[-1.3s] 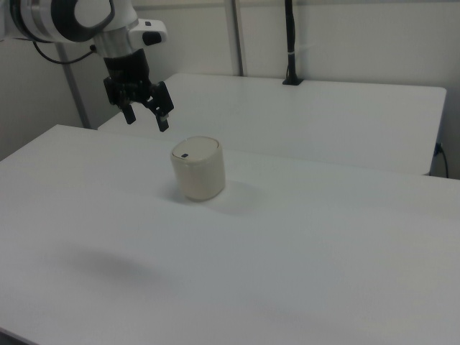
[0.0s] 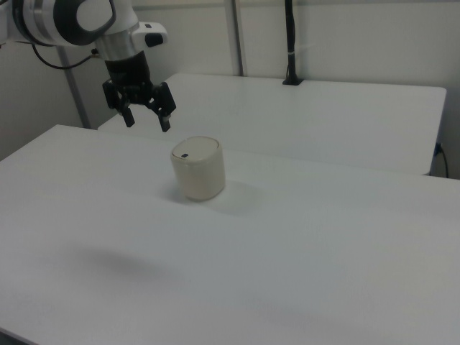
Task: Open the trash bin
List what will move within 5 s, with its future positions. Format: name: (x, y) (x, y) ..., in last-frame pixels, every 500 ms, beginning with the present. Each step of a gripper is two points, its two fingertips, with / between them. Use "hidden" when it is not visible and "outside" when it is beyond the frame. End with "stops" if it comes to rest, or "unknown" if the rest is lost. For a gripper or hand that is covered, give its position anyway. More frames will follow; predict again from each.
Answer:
gripper: (166, 130)/(134, 126) (179, 123)/(150, 121) (178, 120)/(177, 119) (187, 138)/(187, 138) (185, 148)/(184, 148) (186, 151)/(185, 150) (187, 151)/(187, 151) (188, 135)/(188, 135) (166, 120)/(166, 120) (142, 122)/(142, 122) (152, 133)/(147, 131)

